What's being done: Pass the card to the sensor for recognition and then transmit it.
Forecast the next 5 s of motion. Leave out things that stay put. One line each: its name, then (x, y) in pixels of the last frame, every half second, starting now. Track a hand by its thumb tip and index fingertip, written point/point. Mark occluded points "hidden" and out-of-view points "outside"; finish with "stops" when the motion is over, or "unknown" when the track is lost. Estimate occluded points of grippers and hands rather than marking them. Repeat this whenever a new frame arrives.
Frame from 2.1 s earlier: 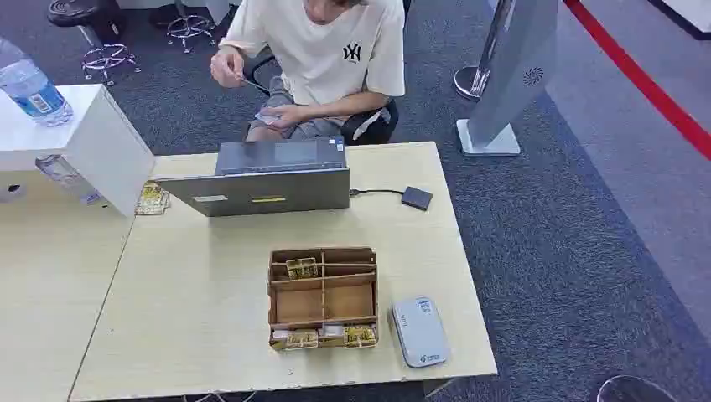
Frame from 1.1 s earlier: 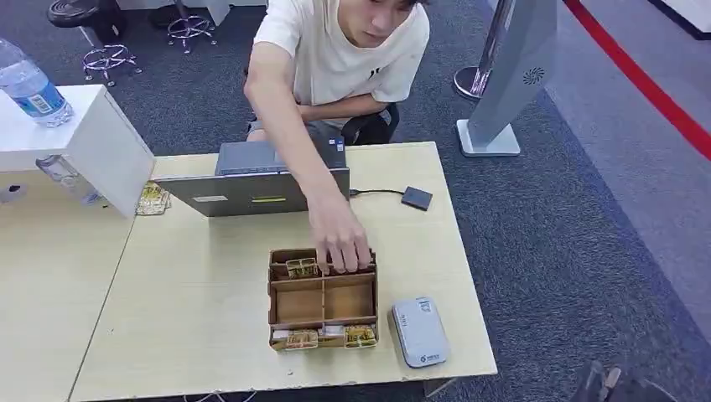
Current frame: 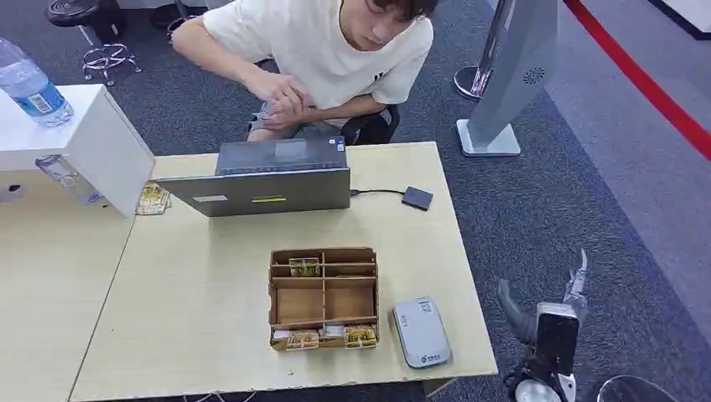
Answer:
white photo ID card: (262, 115) (266, 92) (327, 155) (364, 240) (369, 255) (381, 254) (385, 263) (410, 281) (433, 298) (441, 312) (435, 321)
robot hand: (502, 280)/(582, 250) (437, 281)/(513, 225) (393, 295)/(449, 230) (373, 294)/(405, 224) (381, 275)/(388, 240) (392, 261)/(387, 252) (399, 262)/(399, 252) (423, 278)/(432, 267) (442, 296)/(453, 284) (447, 309)/(455, 294) (441, 313)/(446, 297)
human hand on the left: (302, 101)/(297, 111) (263, 87)/(258, 93) (318, 129)/(317, 140) (359, 190)/(354, 214) (371, 204)/(361, 234) (344, 133)/(337, 151) (296, 81)/(290, 89) (283, 77)/(274, 85) (279, 77)/(270, 84) (275, 80)/(266, 84) (285, 91)/(275, 96)
human hand on the right: (268, 109)/(265, 120) (264, 108)/(258, 121) (263, 108)/(258, 119) (264, 108)/(260, 119) (264, 107)/(259, 118) (264, 104)/(260, 115) (265, 91)/(260, 105) (266, 82)/(260, 96) (263, 78)/(257, 91) (257, 79)/(252, 89) (252, 95)/(248, 104)

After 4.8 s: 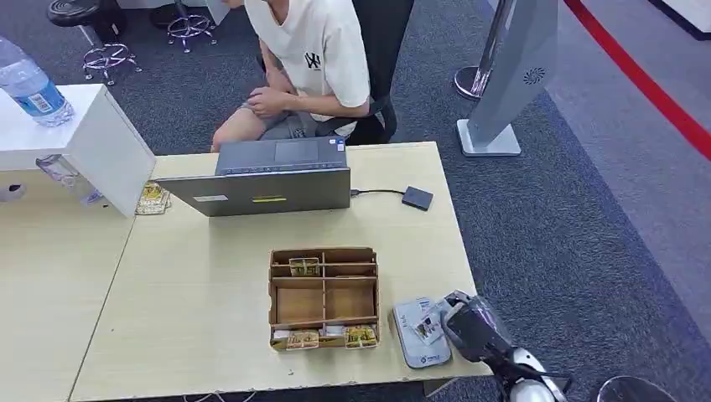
white photo ID card: (437, 320) (433, 323) (441, 297) (449, 271) (429, 244) (409, 221) (394, 188) (378, 141) (298, 63) (257, 90) (244, 94)
robot hand: (443, 313)/(450, 297) (437, 313)/(441, 299) (449, 291)/(452, 279) (461, 270)/(463, 259) (439, 244)/(438, 234) (417, 221)/(412, 211) (398, 189)/(394, 178) (380, 148)/(378, 134) (352, 192)/(375, 114) (340, 270)/(297, 191) (269, 343)/(240, 312)
human hand on the left: (290, 91)/(280, 94) (277, 91)/(267, 98) (275, 98)/(265, 103) (273, 104)/(264, 109) (268, 85)/(260, 93) (286, 61)/(280, 72) (368, 152)/(344, 175) (369, 124)/(374, 139) (308, 63)/(301, 70) (261, 84)/(248, 86) (250, 85)/(239, 90)
human hand on the right: (253, 91)/(248, 101) (251, 100)/(248, 108) (257, 106)/(254, 115) (262, 112)/(260, 122) (264, 111)/(262, 121) (264, 109)/(261, 119) (270, 111)/(265, 124) (270, 112)/(265, 126) (270, 113)/(265, 126) (261, 97)/(251, 108) (244, 95)/(239, 105)

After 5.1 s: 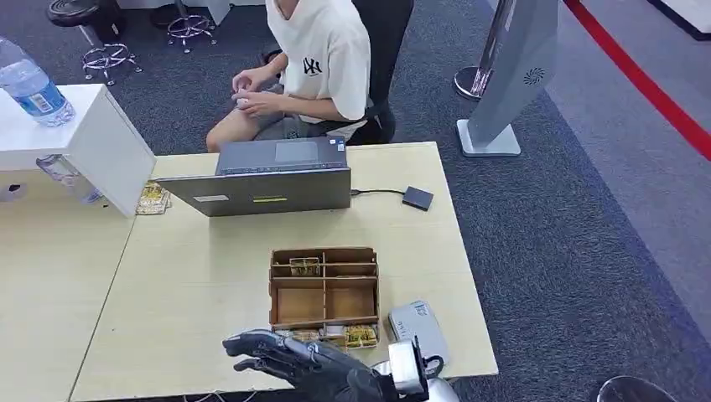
white photo ID card: (241, 96) (240, 90) (243, 89) (247, 95) (252, 99) stops
robot hand: (250, 362)/(224, 344) (255, 398)/(224, 381) (284, 381)/(260, 339) (306, 354)/(307, 284) (319, 324)/(320, 280) (322, 308)/(318, 289) (324, 302)/(321, 276) (328, 292)/(330, 268) (340, 288)/(340, 267) (351, 284)/(351, 267) (361, 281)/(361, 266)
human hand on the left: (247, 86)/(237, 91) (245, 79)/(232, 81) (249, 78)/(236, 79) (257, 87)/(243, 87) (262, 92)/(247, 92) (264, 94)/(250, 95) stops
human hand on the right: (239, 94)/(235, 104) (238, 93)/(235, 103) (239, 95)/(236, 104) (245, 100)/(241, 109) (249, 104)/(245, 113) stops

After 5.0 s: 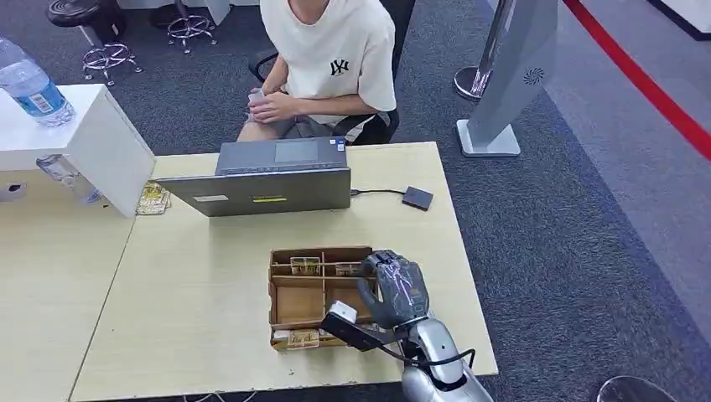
robot hand: (361, 281)/(361, 267) (360, 281)/(359, 265) (357, 279)/(354, 265) (354, 278)/(353, 255) (340, 293)/(340, 267) (328, 324)/(326, 298) (333, 345)/(327, 318) (341, 350)/(335, 326) (347, 353)/(341, 330) (352, 350)/(346, 330) (358, 347)/(354, 329)
human hand on the left: (265, 96)/(252, 97) (265, 95)/(251, 99) (265, 94)/(252, 99) (265, 91)/(252, 95) (254, 90)/(244, 100) (241, 71)/(242, 88) (246, 78)/(244, 93) (257, 104)/(248, 112) (268, 126)/(256, 132) (272, 137)/(261, 144) (272, 136)/(262, 144)
human hand on the right: (252, 101)/(249, 110) (252, 100)/(249, 109) (252, 99)/(249, 109) (253, 98)/(250, 107) (255, 93)/(247, 107) (253, 93)/(246, 109) (254, 94)/(247, 109) (259, 95)/(250, 109) (266, 97)/(256, 112) (269, 102)/(260, 115) (269, 104)/(260, 115)

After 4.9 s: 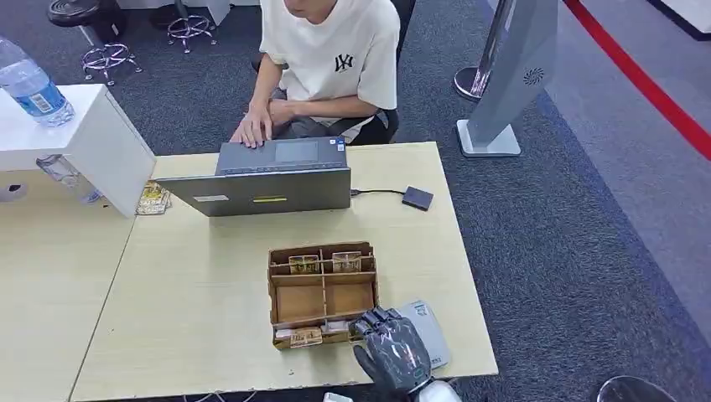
yellow printed card: (363, 331) (365, 334) (367, 338) (354, 319) (355, 278) (340, 198) (335, 163) (337, 153) (303, 136) (268, 118) hidden
robot hand: (358, 348)/(353, 329) (360, 346)/(356, 330) (363, 345)/(358, 331) (360, 322)/(359, 308) (363, 281)/(362, 271) (332, 202)/(328, 189) (326, 167)/(321, 151) (334, 174)/(323, 154) (311, 234)/(283, 207) (287, 295)/(244, 260) outside
human hand on the left: (270, 137)/(260, 144) (282, 133)/(270, 143) (293, 130)/(280, 141) (298, 128)/(287, 148) (297, 126)/(285, 148) (293, 115)/(278, 127) (304, 119)/(306, 144) (322, 142)/(320, 151) (296, 126)/(291, 132) (271, 110)/(263, 114) (266, 104)/(256, 108)
human hand on the right: (270, 103)/(261, 115) (264, 106)/(255, 115) (259, 108)/(249, 115) (260, 110)/(250, 117) (259, 109)/(249, 115) (262, 109)/(251, 116) (263, 109)/(254, 117) (263, 110)/(257, 117) stops

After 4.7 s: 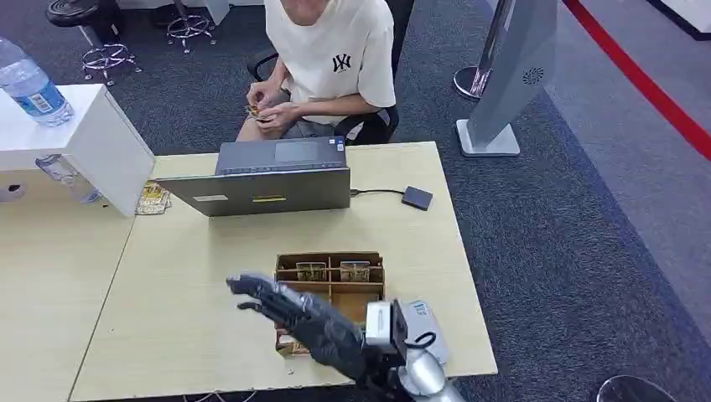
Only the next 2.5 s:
human hand on the left: (261, 103)/(251, 107) (269, 105)/(259, 108) (277, 106)/(267, 110) (286, 108)/(276, 112) (269, 103)/(256, 108) (263, 97)/(250, 97)
human hand on the right: (260, 114)/(257, 124) (263, 116)/(259, 127) (267, 118)/(261, 130) (270, 120)/(263, 132) (250, 109)/(251, 122) (248, 96)/(246, 110)

